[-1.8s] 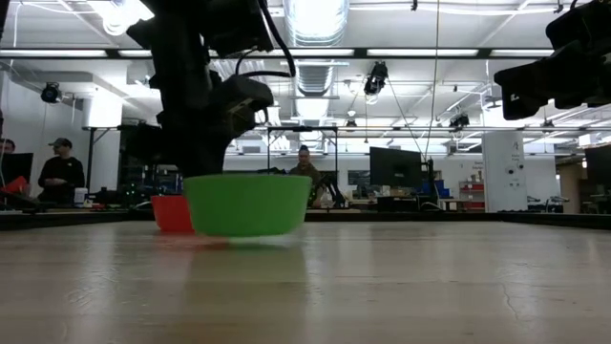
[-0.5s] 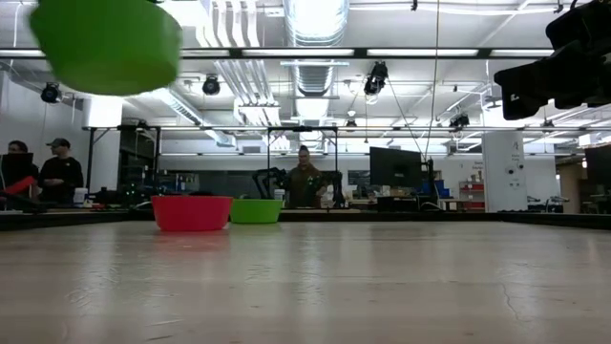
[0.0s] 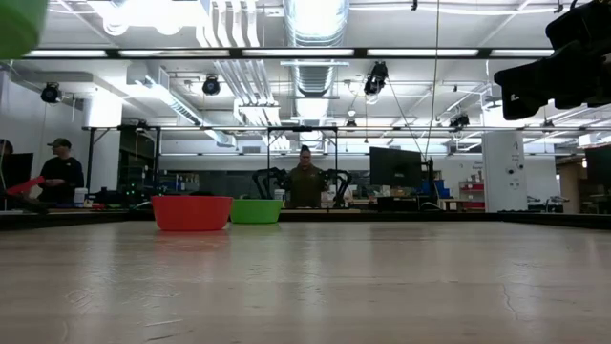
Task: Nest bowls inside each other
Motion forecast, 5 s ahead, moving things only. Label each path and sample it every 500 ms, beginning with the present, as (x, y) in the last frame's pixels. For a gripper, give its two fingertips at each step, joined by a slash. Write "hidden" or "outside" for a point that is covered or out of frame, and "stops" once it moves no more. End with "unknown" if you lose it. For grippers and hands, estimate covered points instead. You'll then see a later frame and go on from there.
left gripper: outside outside outside outside outside outside outside outside (151, 89)/(160, 76) (201, 116)/(213, 106) (212, 142)/(224, 134)

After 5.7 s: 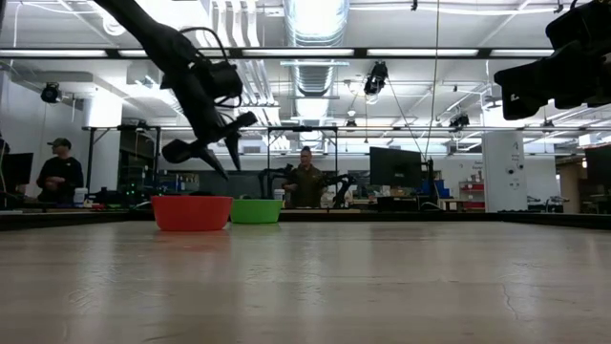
green bowl: (255, 211) (255, 211) (255, 211) (254, 211) (253, 211) (253, 211) (254, 211) (262, 203) (282, 169) (303, 134) (308, 107)
left gripper: (227, 180)/(240, 172) (218, 187)/(232, 183) (219, 194)/(234, 191) (221, 202)/(236, 200) (222, 206)/(237, 203) (223, 211)/(238, 208) (226, 213)/(237, 210) (235, 205)/(239, 204) (258, 175)/(262, 172) (281, 146)/(285, 140) (286, 118)/(291, 113)

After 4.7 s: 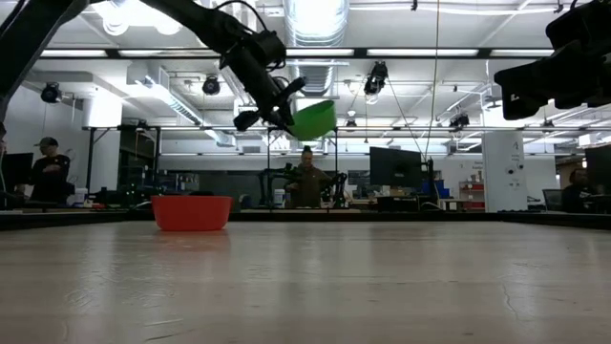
green bowl: (311, 120) (305, 98) (287, 62) (203, 34) (139, 13) (53, 19) (0, 0) hidden hidden hidden hidden
left gripper: (290, 134)/(294, 127) (284, 107)/(288, 103) (266, 69)/(273, 66) (180, 38)/(188, 33) (116, 11)/(124, 6) (29, 5)/(38, 0) outside outside outside outside outside

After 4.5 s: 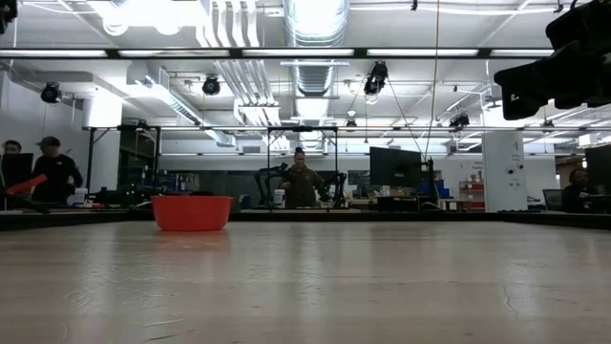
left gripper: outside outside outside outside outside outside outside outside (133, 89)/(140, 73) (159, 100)/(170, 87) (186, 125)/(198, 116)

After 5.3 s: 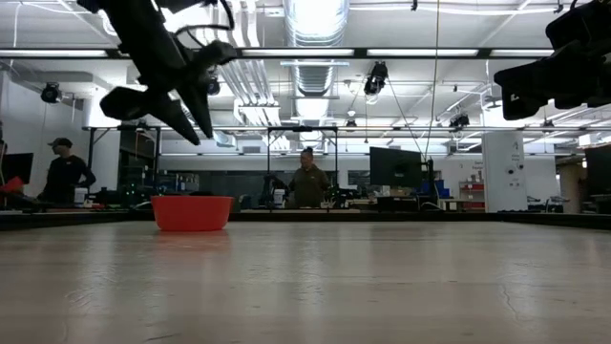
left gripper: (198, 144)/(211, 138) (195, 171)/(210, 165) (194, 165)/(209, 160) (194, 160)/(208, 155) (198, 164)/(211, 159) (202, 168)/(214, 163) (212, 177)/(223, 171) (217, 190)/(228, 183) (207, 198)/(218, 192) (205, 203)/(216, 197) (202, 207)/(213, 203)

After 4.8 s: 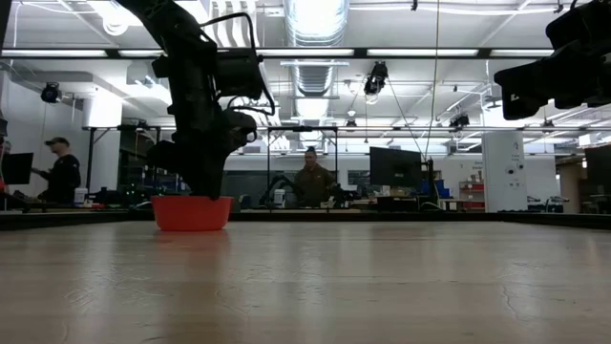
red bowl: (192, 213) (190, 213) (188, 213) (180, 212) (181, 206) (181, 183) (160, 157) (128, 135) (92, 96) (22, 66) (2, 66)
left gripper: (204, 204)/(215, 200) (199, 210)/(209, 208) (196, 212)/(204, 212) (197, 209)/(201, 210) (198, 200)/(202, 200) (195, 166)/(200, 166) (174, 137)/(179, 137) (142, 115)/(148, 115) (81, 74)/(76, 75) outside outside

